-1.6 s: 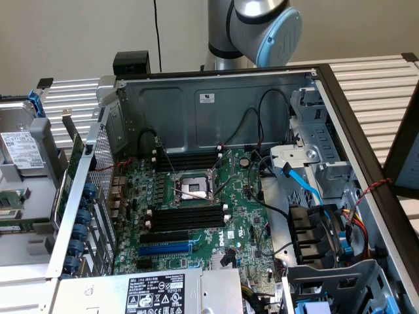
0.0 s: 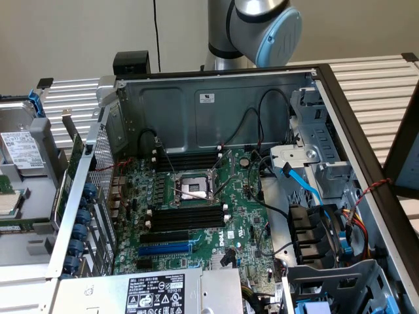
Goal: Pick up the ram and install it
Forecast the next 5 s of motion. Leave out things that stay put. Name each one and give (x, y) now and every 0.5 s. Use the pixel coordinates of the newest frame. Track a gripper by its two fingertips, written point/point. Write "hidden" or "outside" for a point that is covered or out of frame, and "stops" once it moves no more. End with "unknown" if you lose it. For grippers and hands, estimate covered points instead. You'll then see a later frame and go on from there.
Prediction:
green RAM stick: (5, 184) (4, 181) (3, 178) (3, 175) (2, 174) (1, 173) (1, 171) hidden hidden hidden hidden

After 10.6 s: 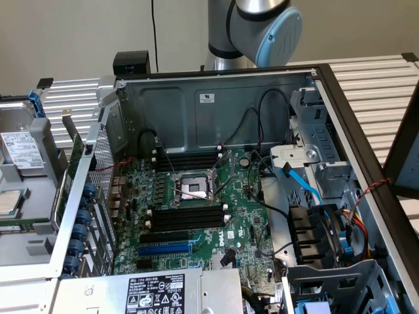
green RAM stick: hidden hidden hidden hidden (3, 147) (3, 145) (5, 144) (6, 142) (9, 140) (12, 139) (14, 138)

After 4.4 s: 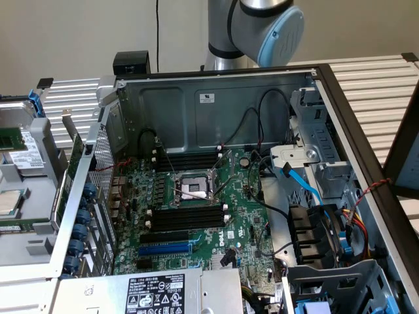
green RAM stick: (11, 139) (13, 139) (15, 138) (15, 138) (16, 137) (18, 137) (23, 136) (30, 136) (38, 136) (54, 134) (71, 132)
black robot gripper: outside outside outside outside (7, 135)/(10, 131) (13, 134)/(16, 130) (20, 134)/(23, 130) (28, 133)/(30, 129) (36, 132)/(38, 128) (52, 131)/(54, 127) (70, 129)/(72, 125)

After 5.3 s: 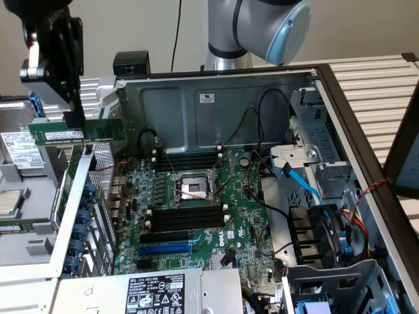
green RAM stick: (77, 132) (87, 131) (96, 130) (103, 130) (111, 129) (119, 128) (129, 128) (141, 126) (152, 125) (164, 124) (173, 124)
black robot gripper: (75, 129)/(77, 125) (85, 128)/(87, 124) (94, 127)/(96, 123) (102, 127)/(104, 123) (110, 126)/(112, 122) (119, 125)/(121, 121) (129, 124)/(130, 120) (141, 123)/(142, 119) (153, 123)/(154, 119) (164, 122)/(165, 118) (174, 121)/(174, 117)

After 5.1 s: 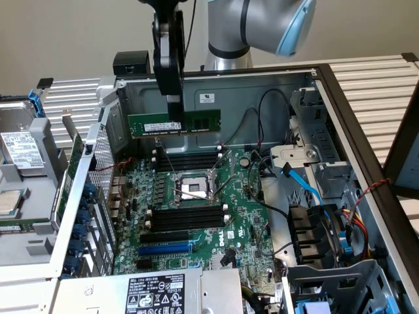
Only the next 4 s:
green RAM stick: (175, 124) (181, 119) (184, 116) (186, 113) (186, 115) (186, 117) stops
black robot gripper: (175, 121)/(176, 117) (182, 117)/(182, 113) (186, 113)/(186, 110) (187, 111)/(187, 107) (187, 112)/(187, 108) (187, 114)/(187, 110) stops

